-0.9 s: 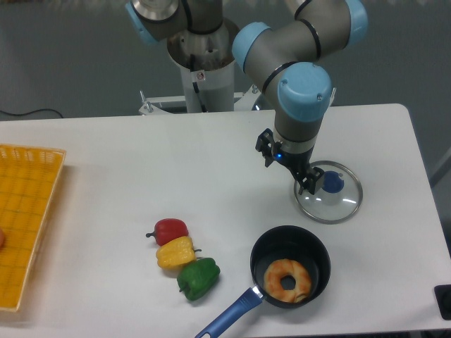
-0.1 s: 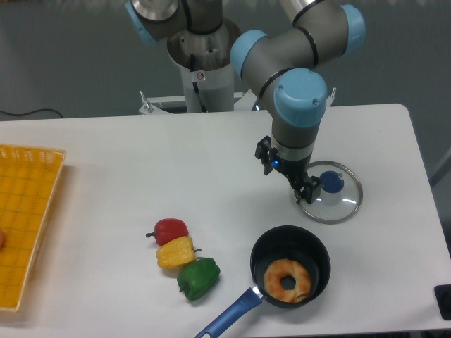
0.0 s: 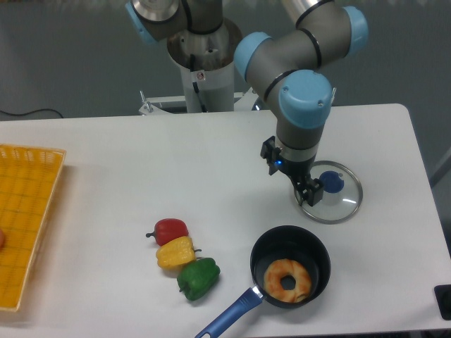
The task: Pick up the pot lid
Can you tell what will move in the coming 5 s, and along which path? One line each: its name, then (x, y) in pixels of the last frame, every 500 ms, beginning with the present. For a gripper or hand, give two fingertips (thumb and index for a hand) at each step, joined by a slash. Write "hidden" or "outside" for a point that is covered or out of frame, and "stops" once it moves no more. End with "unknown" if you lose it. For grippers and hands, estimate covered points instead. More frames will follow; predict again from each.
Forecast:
black pot with blue handle: (283, 273) (283, 273) (284, 273) (265, 251) (256, 233) stops
golden doughnut: (288, 281) (288, 281) (288, 281) (271, 257) (264, 237) stops
human hand: outside outside (233, 329)/(203, 333) (230, 316)/(204, 326) (228, 302)/(206, 308) outside outside outside outside outside outside
gripper: (301, 202)/(272, 175) (320, 203)/(297, 173) (330, 194)/(307, 164) (344, 188)/(318, 162) (351, 198)/(324, 173) (350, 200)/(323, 175) (350, 193)/(325, 168) (349, 195)/(324, 170) (347, 198)/(322, 173) stops

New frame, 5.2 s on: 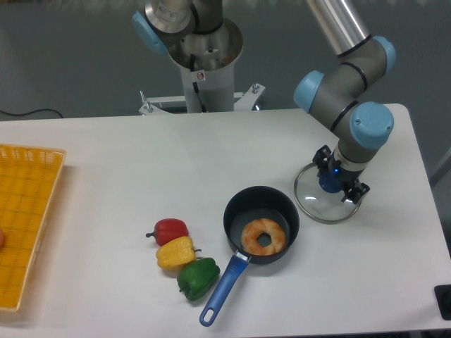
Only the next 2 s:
gripper: (345, 199)/(322, 175) (341, 197)/(323, 177) (341, 196)/(323, 177) (339, 192)/(322, 173) (337, 186)/(320, 167)

